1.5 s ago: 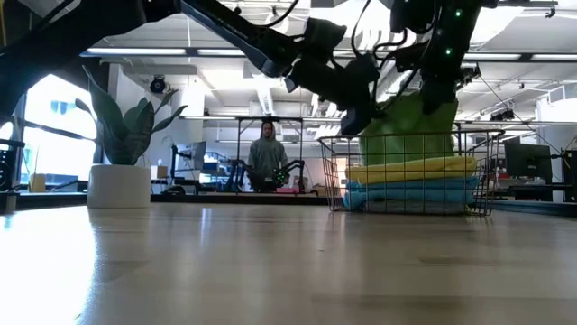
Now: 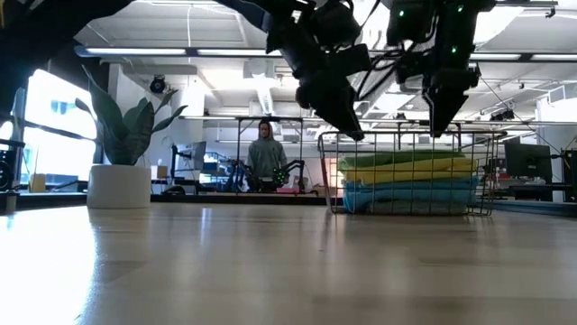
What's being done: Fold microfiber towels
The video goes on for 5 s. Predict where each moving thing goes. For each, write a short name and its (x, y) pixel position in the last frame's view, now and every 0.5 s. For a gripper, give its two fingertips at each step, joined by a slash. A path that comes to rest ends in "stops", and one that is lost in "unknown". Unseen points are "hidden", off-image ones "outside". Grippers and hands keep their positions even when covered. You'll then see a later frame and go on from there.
robot's left gripper: (361, 140)/(358, 141) (346, 66)/(343, 56) (219, 2)/outside outside (111, 32)/(107, 17) (114, 64)/(111, 48) (123, 119)/(122, 112) (142, 136)/(142, 135) (172, 127)/(172, 126) stops
robot's right gripper: (436, 140)/(434, 139) (411, 69)/(410, 73) (457, 16)/(442, 31) (497, 23)/(475, 40) (509, 46)/(487, 59) (515, 68)/(492, 79) (520, 78)/(496, 88) (516, 83)/(494, 93) (516, 85)/(494, 95) stops

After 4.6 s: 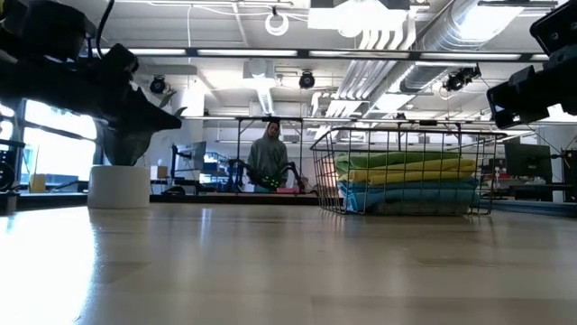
robot's left gripper: (178, 125)/(179, 124) (173, 127)/(174, 127) (173, 118)/(174, 118) (168, 91)/(170, 90) (158, 67)/(160, 66) (144, 50)/(145, 48) (136, 41)/(138, 38) stops
robot's right gripper: (517, 87)/(495, 97) (517, 86)/(495, 96) (488, 51)/(473, 63) (452, 46)/(447, 57) (438, 81)/(439, 88) (441, 102)/(446, 107) (449, 107)/(455, 111) stops

